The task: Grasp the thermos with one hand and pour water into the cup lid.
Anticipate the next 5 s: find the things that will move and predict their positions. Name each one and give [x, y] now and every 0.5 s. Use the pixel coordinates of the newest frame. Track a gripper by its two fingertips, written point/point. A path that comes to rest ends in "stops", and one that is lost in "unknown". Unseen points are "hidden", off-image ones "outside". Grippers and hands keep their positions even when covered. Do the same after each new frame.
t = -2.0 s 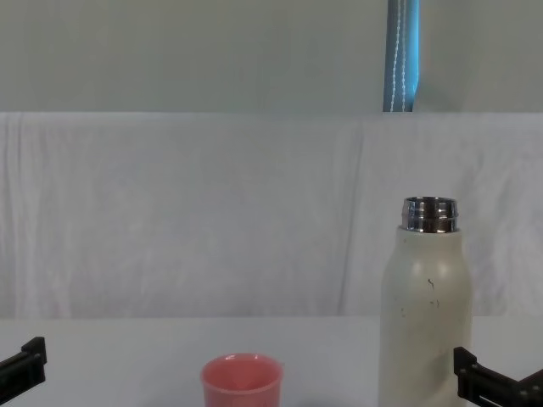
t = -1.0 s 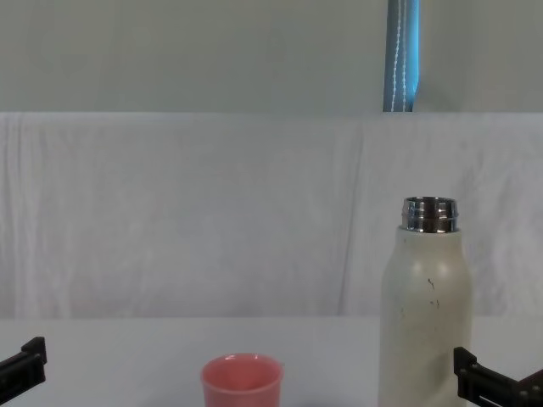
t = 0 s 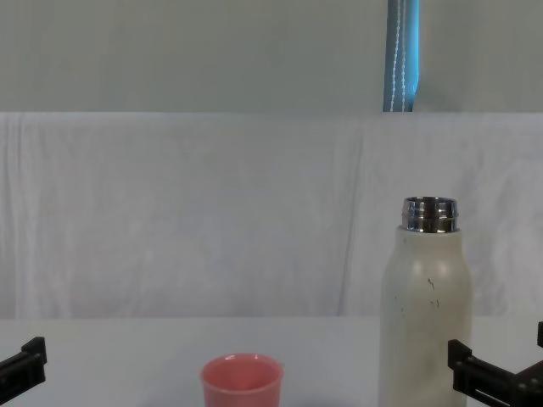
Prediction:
robot's right gripper: [453, 338]/[539, 325] [428, 339]/[511, 320] [411, 323]/[491, 305] [394, 321]/[474, 303] [392, 319]/[471, 303] [386, 317]/[464, 302] [381, 313]/[457, 299] stops

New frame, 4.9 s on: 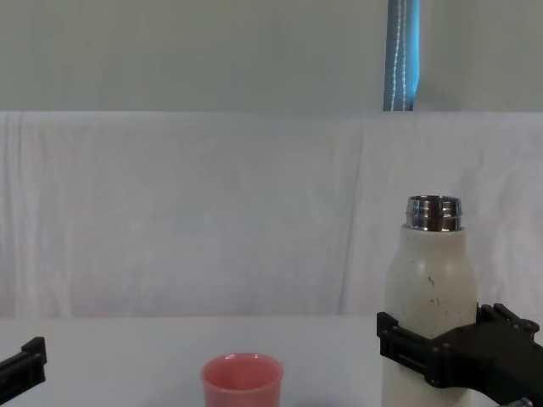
cream thermos bottle: [430, 314] [421, 298] [391, 291] [371, 288] [351, 296] [348, 294] [352, 298] [359, 305] [357, 308] [355, 310] [352, 309]
robot's right gripper: [382, 311]/[455, 298] [372, 289]/[445, 268] [333, 288]/[395, 234] [321, 298]/[368, 227] [304, 317]/[346, 244] [301, 314]/[341, 241] [304, 316]/[344, 242] [319, 330]/[349, 253] [326, 328]/[350, 253] [320, 339]/[336, 263] [317, 341]/[329, 266]

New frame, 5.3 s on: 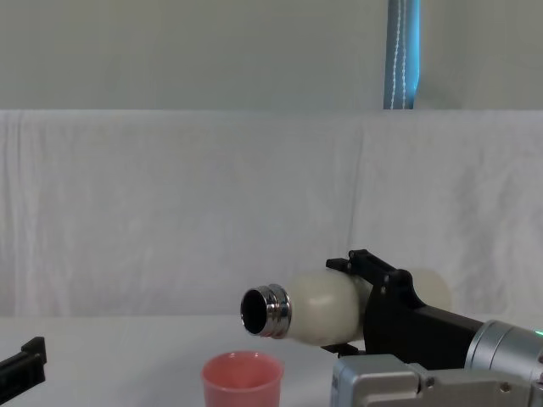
cream thermos bottle: [350, 306] [353, 297] [353, 296] [352, 294] [354, 295] [356, 297] [354, 296] [359, 289] [377, 280] [398, 283] [415, 294]
robot's right gripper: [316, 337]/[325, 263] [322, 329]/[327, 257] [323, 328]/[324, 257] [323, 328]/[324, 257] [324, 329]/[325, 258] [327, 332]/[327, 261] [328, 330]/[332, 258] [318, 320]/[330, 245] [341, 302]/[368, 227] [347, 295]/[385, 227] [364, 301]/[413, 245]

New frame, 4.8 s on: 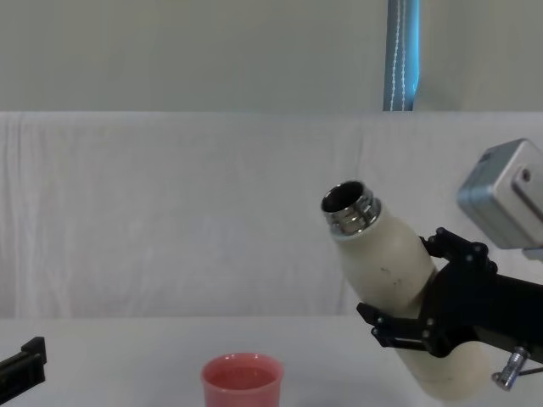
cream thermos bottle: [410, 294] [423, 293] [398, 293] [383, 299] [397, 299] [400, 300] [395, 300] [387, 298] [390, 301] [394, 302] [396, 303]
robot's right gripper: [357, 302]/[402, 240] [371, 292]/[426, 247] [349, 281]/[408, 247] [331, 294]/[391, 265] [353, 292]/[415, 271] [356, 287]/[418, 271] [352, 287]/[413, 271] [344, 274]/[404, 259] [350, 283]/[408, 266] [354, 284]/[412, 266] [359, 284]/[418, 268]

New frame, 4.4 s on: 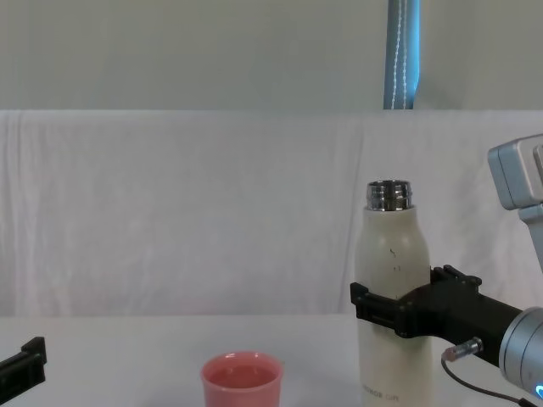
cream thermos bottle: [394, 302] [396, 303] [398, 303] [400, 304] [400, 304] [401, 304] [406, 304] [412, 304] stops
robot's right gripper: [353, 283]/[411, 265] [359, 284]/[417, 268] [360, 285]/[419, 270] [359, 286]/[419, 270] [359, 286]/[420, 270] [358, 286]/[420, 270] [366, 292]/[428, 278] [379, 301]/[441, 290] [381, 304]/[443, 292] [407, 308]/[469, 298] [442, 326]/[507, 315]

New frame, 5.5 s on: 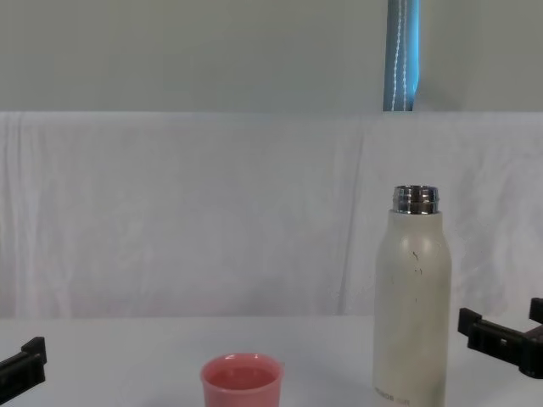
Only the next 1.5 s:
robot's right gripper: [461, 308]/[530, 301] [443, 328]/[513, 312] [445, 338]/[517, 321] [429, 339]/[500, 321]

